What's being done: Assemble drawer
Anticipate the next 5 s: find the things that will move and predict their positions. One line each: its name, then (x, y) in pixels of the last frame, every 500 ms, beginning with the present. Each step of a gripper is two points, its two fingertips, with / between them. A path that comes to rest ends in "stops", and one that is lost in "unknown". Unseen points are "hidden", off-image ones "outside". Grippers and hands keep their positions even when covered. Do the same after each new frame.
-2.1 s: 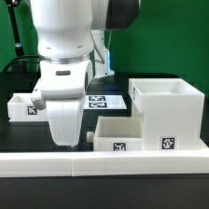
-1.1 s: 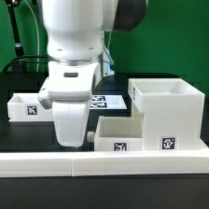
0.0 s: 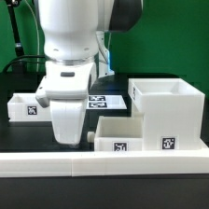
white drawer cabinet: (166, 116) (166, 116) (166, 116) (166, 116) (166, 116) (166, 116) (166, 116) (166, 116) (165, 115) (164, 114) (162, 113)
gripper: (73, 145)/(77, 124) (83, 145)/(88, 124) (79, 145)/(85, 124) (77, 136)/(80, 116) (96, 113)/(99, 97) (98, 113)/(100, 97) (109, 120)/(109, 104) (112, 134)/(111, 117) (111, 131)/(111, 124) (111, 127)/(111, 126) (111, 128)/(111, 126)

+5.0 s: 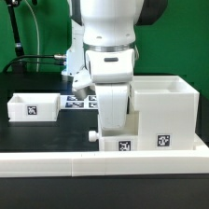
white drawer with knob: (121, 135) (121, 135) (120, 135) (123, 136) (135, 136) (146, 136) (147, 136) (150, 136) (153, 137) stops
white drawer cabinet: (162, 113) (162, 114) (161, 113) (160, 113) (164, 114) (165, 115) stops
gripper: (111, 128)/(111, 126) (115, 120)/(112, 107) (86, 118)/(83, 102) (89, 132)/(86, 115) (103, 130)/(102, 113) (112, 128)/(111, 111) (96, 133)/(95, 116) (115, 137)/(116, 119) (116, 136)/(116, 118) (85, 118)/(89, 103) (73, 99)/(78, 87)

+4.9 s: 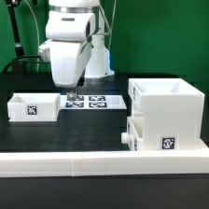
gripper: (73, 99)/(79, 87) (71, 100)/(80, 88) (61, 88)/(84, 83) (64, 90)/(87, 85) (60, 84)/(85, 81) (60, 81)/(87, 79) (59, 81)/(87, 82) (45, 88)/(74, 88) (45, 90)/(74, 91) (41, 98)/(70, 97) (43, 107)/(70, 106)

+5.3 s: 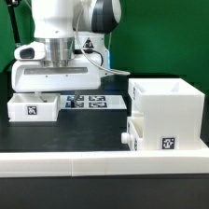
white drawer with knob: (34, 107) (36, 108) (36, 108) (47, 100) (48, 94) (53, 98) (63, 104) (73, 104) (81, 104) (85, 105) (91, 108)
gripper: (44, 109)/(71, 108) (56, 108)/(59, 108) (57, 108)/(58, 108) (63, 103)/(65, 103) (67, 92)/(69, 92) (66, 94)/(68, 94) (66, 99)/(67, 98) (65, 99)/(65, 98) (66, 98)/(66, 98) (71, 101)/(71, 100) (82, 104)/(82, 104)

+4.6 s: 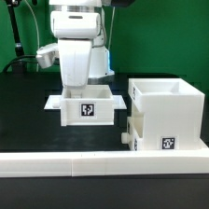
white drawer with knob: (86, 105) (92, 109) (98, 111) (107, 116) (113, 116) (113, 117) (114, 117) (114, 117) (115, 118) stops
gripper: (73, 101)/(73, 100) (82, 105)/(82, 104) (88, 107)/(88, 106) (94, 111)/(94, 111) (100, 111)/(100, 111) (101, 112)/(101, 111) (101, 113)/(101, 112) (100, 112)/(100, 111) (100, 113)/(100, 112) (100, 114)/(100, 113) (101, 114)/(101, 113)

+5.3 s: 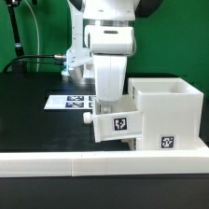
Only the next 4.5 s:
white drawer with knob: (118, 118) (120, 116) (119, 117) (118, 117) (118, 118) (118, 118) (119, 118) (125, 117) (136, 116) (147, 116)
gripper: (105, 113)/(104, 113) (105, 114)/(105, 112) (104, 110)/(104, 99) (74, 90)/(75, 79) (68, 95)/(68, 83) (58, 110)/(61, 96) (70, 121)/(76, 104) (83, 120)/(91, 102) (95, 120)/(102, 102) (108, 120)/(117, 101)

